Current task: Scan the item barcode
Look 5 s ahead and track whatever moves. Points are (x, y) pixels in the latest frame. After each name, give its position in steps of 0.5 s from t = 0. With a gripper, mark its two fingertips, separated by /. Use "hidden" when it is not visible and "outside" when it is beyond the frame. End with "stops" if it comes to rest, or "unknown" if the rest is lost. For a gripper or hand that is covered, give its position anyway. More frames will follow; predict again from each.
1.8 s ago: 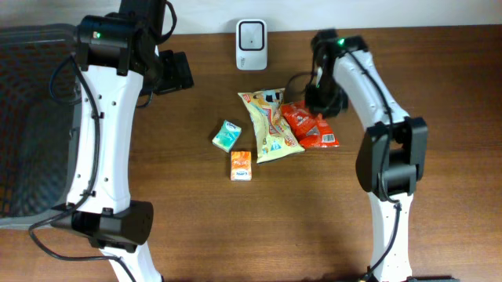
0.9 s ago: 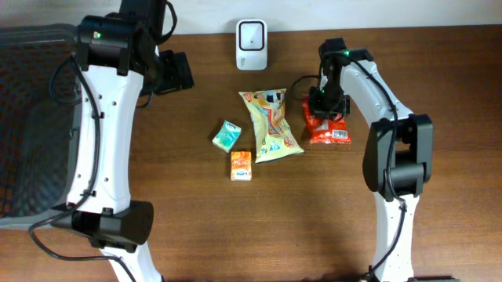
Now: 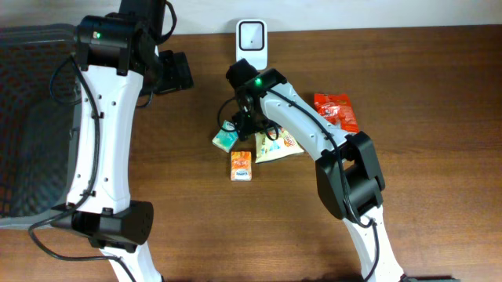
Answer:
pale yellow snack bag: (271, 126) (268, 114) (275, 112) (272, 114) (276, 115) (270, 128) (280, 126) (282, 125) (260, 139) stops
small teal tissue pack: (227, 136) (227, 136) (227, 136) (222, 135) (220, 135) (220, 135) (220, 135) (220, 135) (220, 135) stops
small orange tissue pack: (241, 166) (241, 166) (241, 166) (241, 166) (241, 166) (231, 172) (231, 172) (231, 172) (224, 174) stops
right gripper: (234, 127)/(251, 138) (271, 103)/(275, 112) (284, 105)/(284, 116) (286, 112)/(285, 122) (270, 122)/(278, 128) (259, 131)/(275, 142) (279, 98)/(281, 117) (296, 102)/(296, 114) (248, 144)/(271, 157) (257, 112)/(257, 132) (255, 119)/(259, 132)

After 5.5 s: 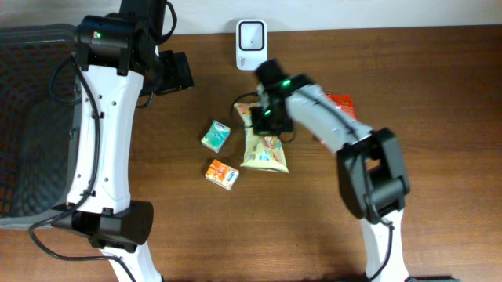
pale yellow snack bag: (262, 138) (271, 127) (270, 127) (276, 125) (295, 122) (315, 120) (305, 125) (285, 133) (280, 134) stops
right gripper: (253, 125)/(260, 133) (266, 96)/(272, 104) (284, 85)/(285, 97) (279, 98)/(283, 103) (287, 100)/(293, 105) (296, 101)/(303, 107) (291, 103)/(306, 108) (280, 105)/(307, 110) (263, 106)/(283, 118) (244, 107)/(251, 129) (225, 131)/(235, 151)

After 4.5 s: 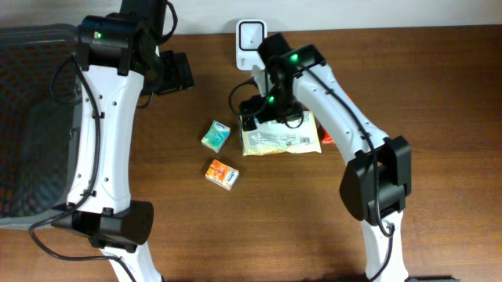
red snack packet: (337, 120) (337, 120) (337, 120) (337, 120) (337, 120) (337, 120) (341, 119) (345, 118) stops
pale yellow snack bag: (281, 133) (280, 133) (280, 132) (280, 132) (280, 132) (280, 132) (285, 132) (290, 131) (295, 130) stops
small orange tissue pack: (222, 174) (222, 174) hidden hidden hidden (216, 161) (217, 170) (218, 178) (219, 186) (218, 186) hidden
left gripper: (185, 53)/(192, 85) (181, 43)/(190, 75) (151, 30)/(163, 62) (113, 15)/(129, 48) (106, 13)/(122, 45) stops
right gripper: (242, 107)/(249, 129) (224, 133)/(234, 153) (210, 157)/(225, 175) (197, 182)/(218, 198) (200, 173)/(220, 186) (206, 156)/(224, 167) (209, 159)/(224, 172) (213, 163)/(225, 177) (216, 166)/(226, 183) (217, 168)/(224, 186) (229, 111)/(241, 120)

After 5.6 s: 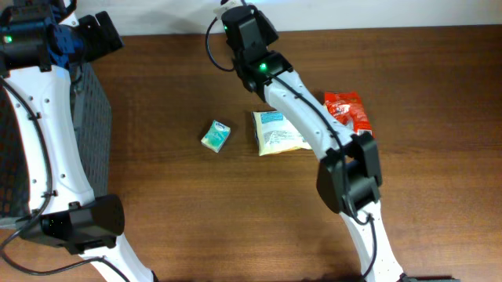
small orange tissue pack: hidden hidden (422, 62) (433, 121) (412, 117) (391, 113) (413, 112) (500, 150) hidden (500, 150) (500, 150)
right gripper: (245, 42)/(260, 42) (277, 45)/(292, 48) (417, 53)/(430, 68) (434, 110)/(444, 127) (415, 105)/(423, 123) (397, 101)/(402, 119) (398, 92)/(403, 109) outside (388, 83)/(411, 106) (254, 107)/(263, 125) (211, 126)/(218, 145)

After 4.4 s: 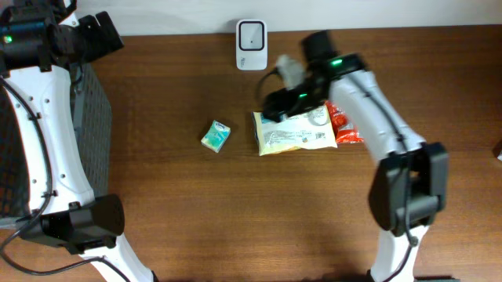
small teal tissue pack: (216, 136) (216, 136) (214, 141) (212, 146) (214, 146) hidden hidden hidden (490, 141) (490, 143) hidden
right gripper: (265, 102)/(274, 121) (210, 125)/(218, 144) (214, 129)/(219, 150) (217, 133)/(221, 155) (216, 130)/(222, 149) (239, 61)/(252, 67) (245, 48)/(259, 51) (381, 51)/(391, 62) (480, 117)/(488, 137) (400, 95)/(419, 117) (361, 106)/(359, 121)

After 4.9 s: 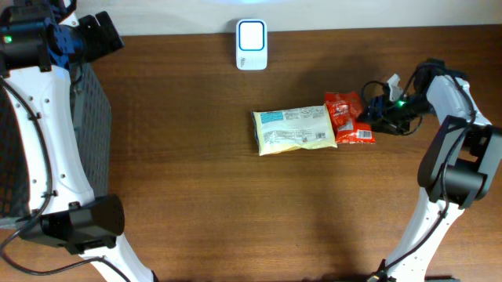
red snack packet: (349, 118) (341, 119) (339, 120) (366, 106) (329, 114) (325, 123) (316, 91) (307, 59) (286, 38) (290, 38) (464, 58)
pale yellow snack bag: (295, 130) (286, 129) (282, 128) stops
right gripper: (363, 107)/(362, 122) (350, 102)/(351, 114) (347, 107)/(346, 118) (365, 97)/(372, 102) (296, 120)/(313, 130) (295, 103)/(318, 102) (296, 81)/(311, 84) (296, 59)/(304, 67) (283, 46)/(286, 57) (290, 49)/(294, 61) (456, 63)/(464, 74)

